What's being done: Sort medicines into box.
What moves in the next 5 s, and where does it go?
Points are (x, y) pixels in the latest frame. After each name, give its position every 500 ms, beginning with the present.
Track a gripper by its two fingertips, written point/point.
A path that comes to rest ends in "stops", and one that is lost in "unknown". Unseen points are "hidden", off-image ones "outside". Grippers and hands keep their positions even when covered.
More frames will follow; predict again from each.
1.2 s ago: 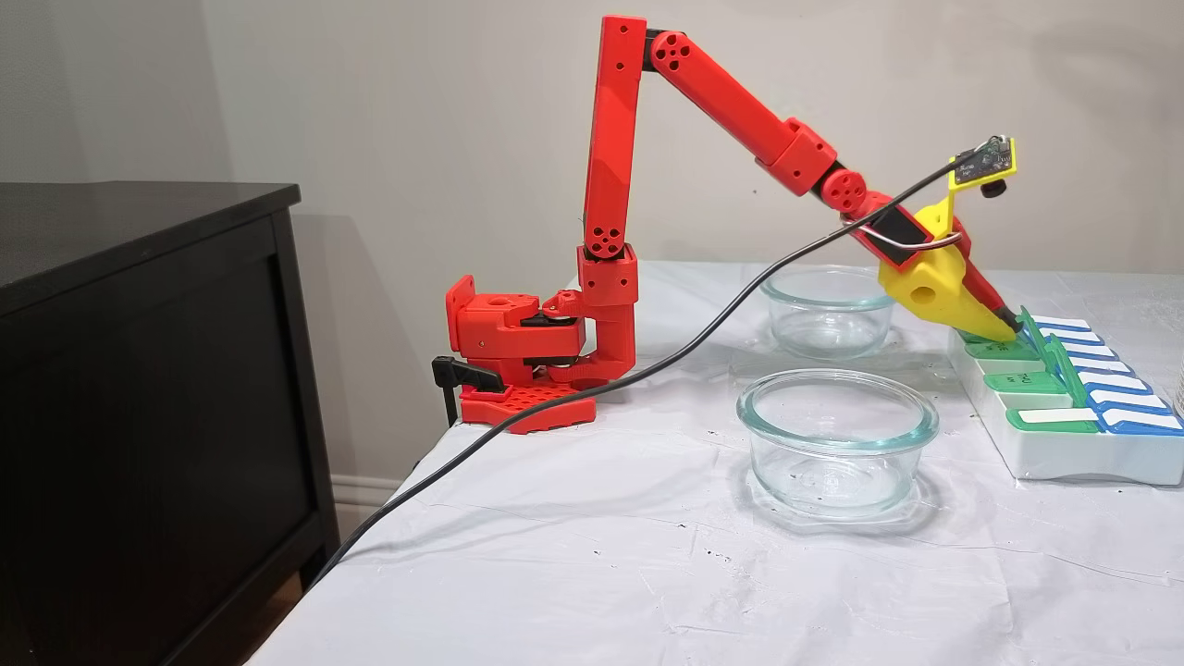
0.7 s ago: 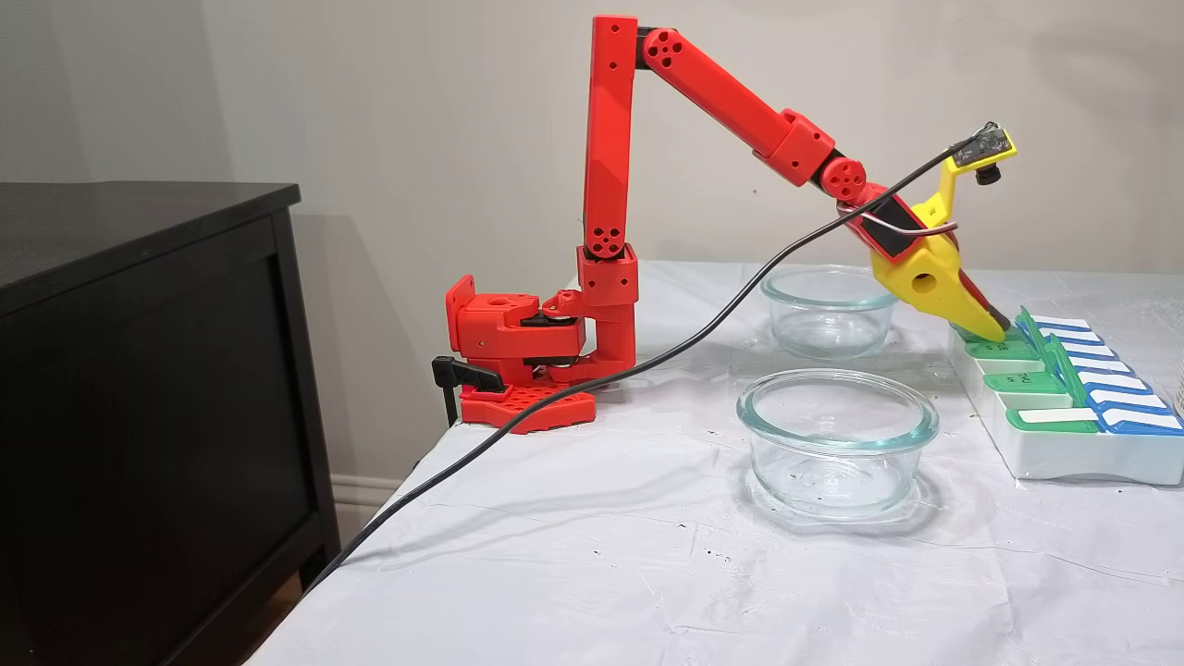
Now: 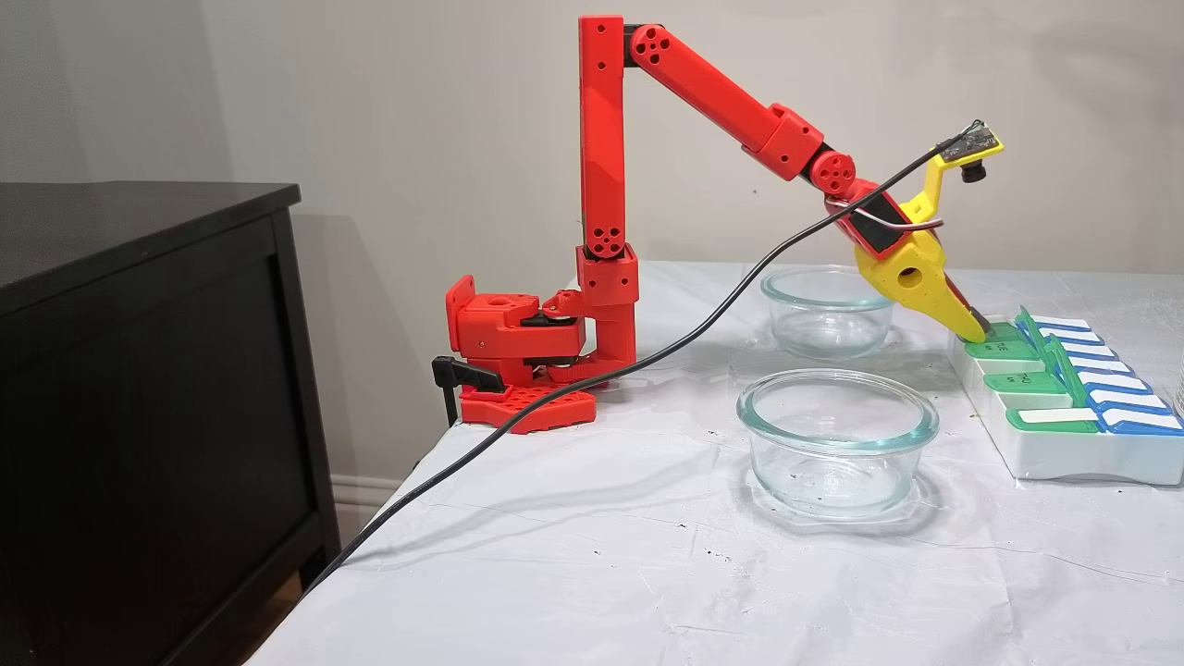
green pill compartment lid (Wednesday): (1032, 337) (1032, 337) (1032, 337) (1032, 337) (1030, 340) (1023, 348) (1016, 356) (1012, 362) stops
yellow and red gripper: (982, 340)/(990, 329) (1027, 302)/(1040, 289) (1063, 291)/(1077, 277) (1042, 312)/(1059, 302) (1032, 335)/(1048, 327) (1025, 343)/(1042, 336) (1019, 352)/(1036, 344) (1020, 359)/(1037, 351) (1030, 362)/(1048, 355) (1041, 366)/(1059, 359) (1043, 373)/(1061, 366)

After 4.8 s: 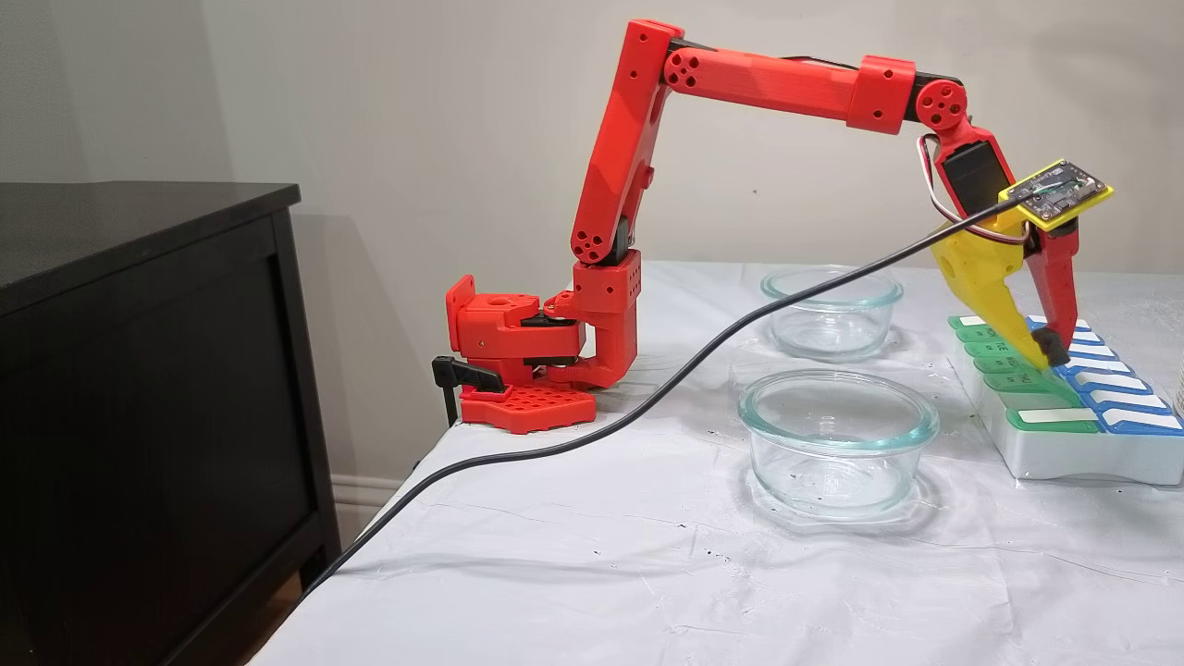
green pill compartment lid (Friday): (1051, 379) (1042, 390) (1036, 397) stops
yellow and red gripper: (1047, 368)/(1066, 361) (1037, 381)/(1055, 375) (1023, 390)/(1042, 384) (1016, 393)/(1035, 388) (995, 378)/(1013, 372) (854, 363)/(871, 357) (754, 372)/(770, 367) (722, 387)/(738, 383) stops

